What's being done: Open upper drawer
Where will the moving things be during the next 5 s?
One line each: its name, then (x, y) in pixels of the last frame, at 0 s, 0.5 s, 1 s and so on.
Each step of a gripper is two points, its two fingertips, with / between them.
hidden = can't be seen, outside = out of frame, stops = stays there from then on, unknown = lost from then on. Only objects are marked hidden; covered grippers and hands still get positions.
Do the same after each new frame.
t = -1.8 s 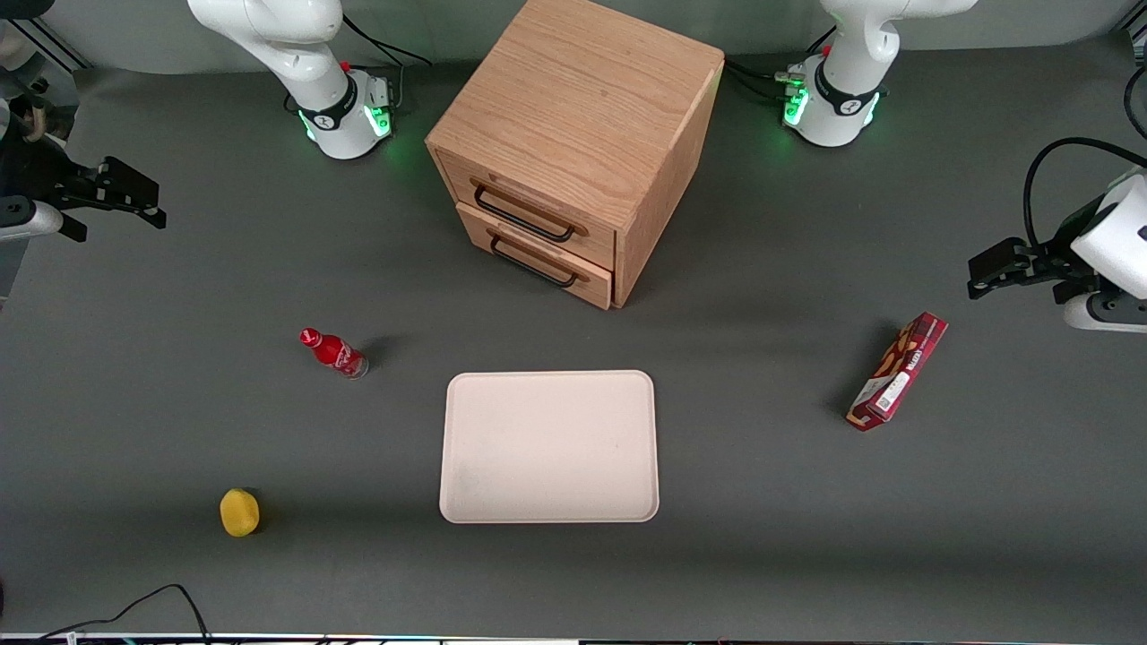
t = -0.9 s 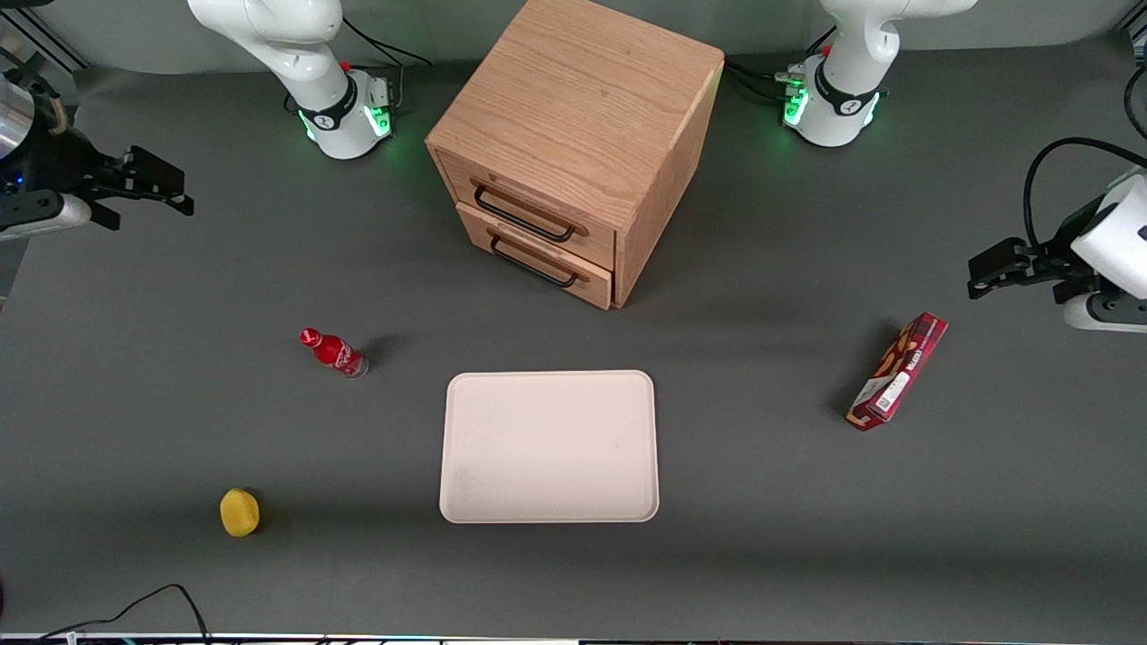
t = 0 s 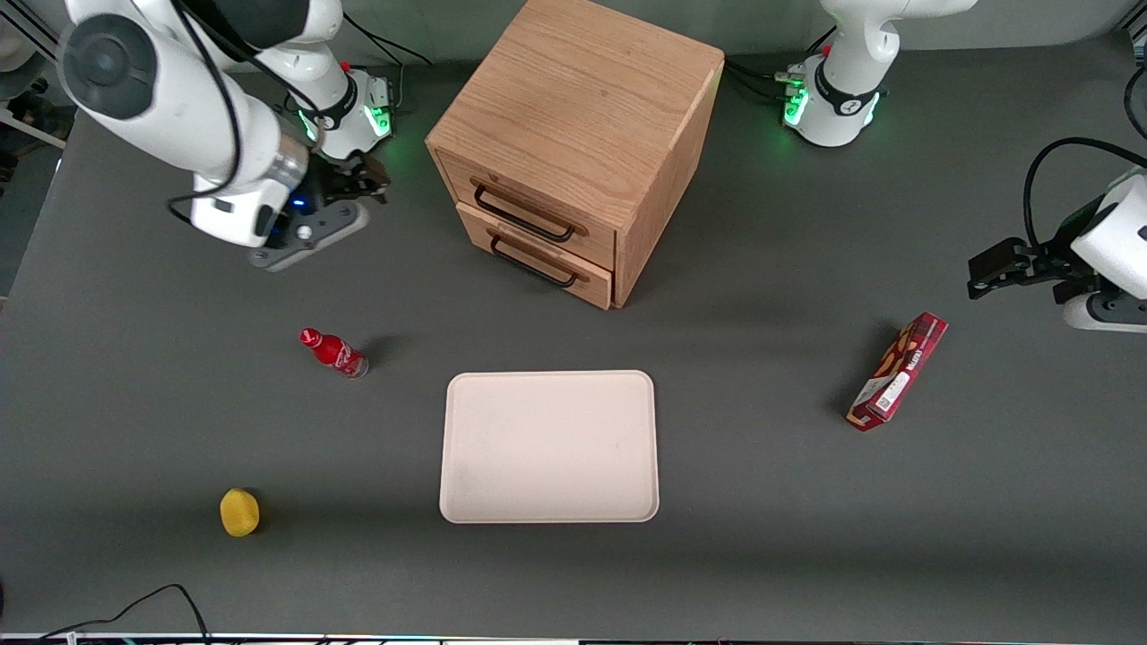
gripper: (320, 228)/(377, 199) (407, 221)/(451, 181) (443, 215)/(478, 167) (489, 240)/(521, 190) (494, 258)/(524, 207) (495, 263)/(524, 214) (496, 265)/(525, 218) (498, 264)/(527, 218) (502, 269)/(530, 223) stops

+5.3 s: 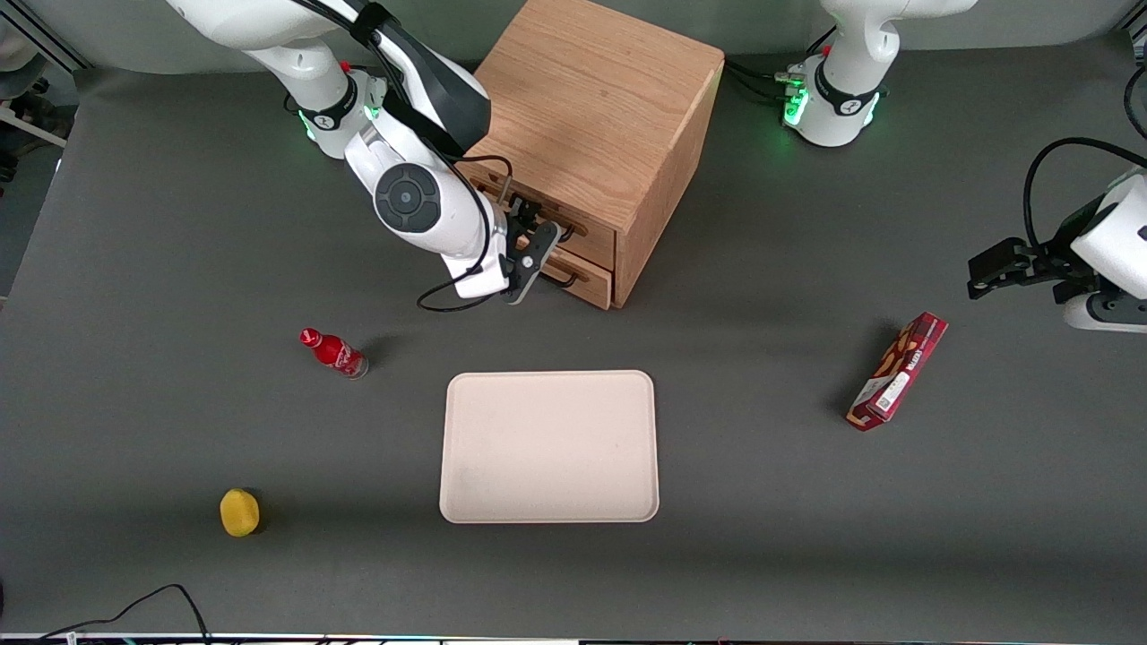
wooden upper drawer with black handle: (565, 149) (559, 156) (553, 167) (546, 179) (537, 193) (529, 206) (524, 214) (518, 223) (515, 230) (510, 237) (505, 245)
gripper: (506, 273)/(534, 227) (501, 280)/(529, 234) (490, 296)/(520, 251) (481, 312)/(511, 266) (470, 327)/(500, 281) (456, 339)/(486, 293) (442, 345)/(473, 299) (428, 350)/(459, 303) (427, 358)/(458, 311) (434, 364)/(465, 316) (424, 377)/(456, 330)

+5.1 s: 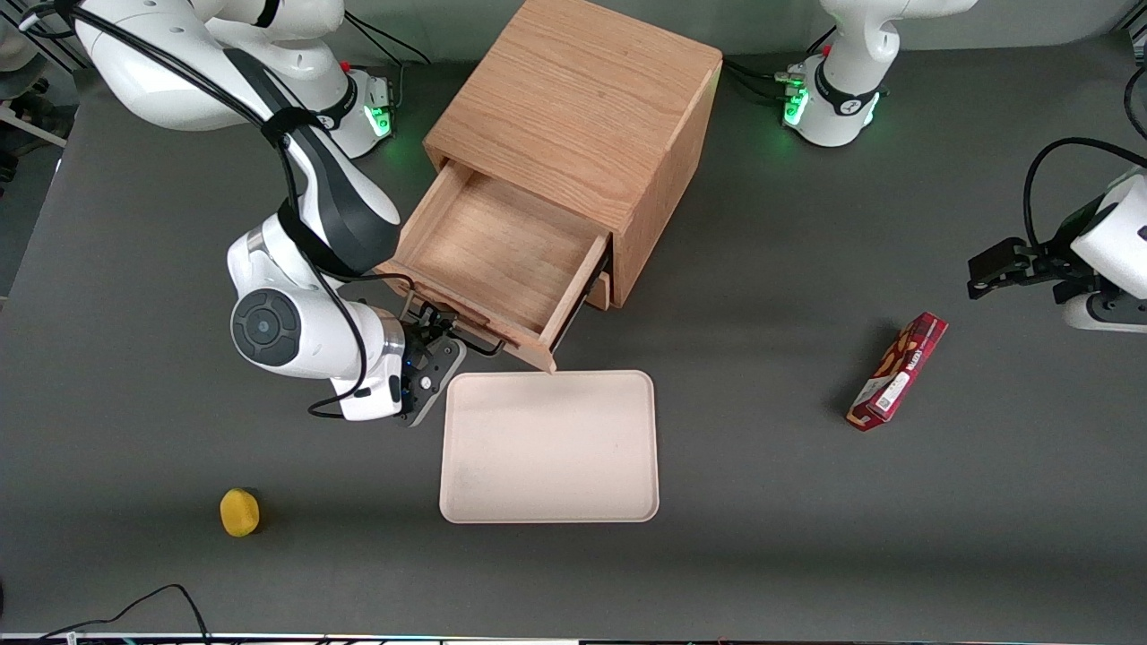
wooden upper drawer with black handle: (504, 247) (494, 261) (487, 271) stops
gripper: (422, 380)/(455, 333) (409, 391)/(443, 345) (399, 399)/(433, 353) (396, 401)/(430, 355) (400, 402)/(434, 355) (401, 388)/(434, 338) (355, 358)/(394, 305) (229, 308)/(288, 258) (143, 216)/(215, 184) (101, 205)/(172, 182) (83, 204)/(151, 181)

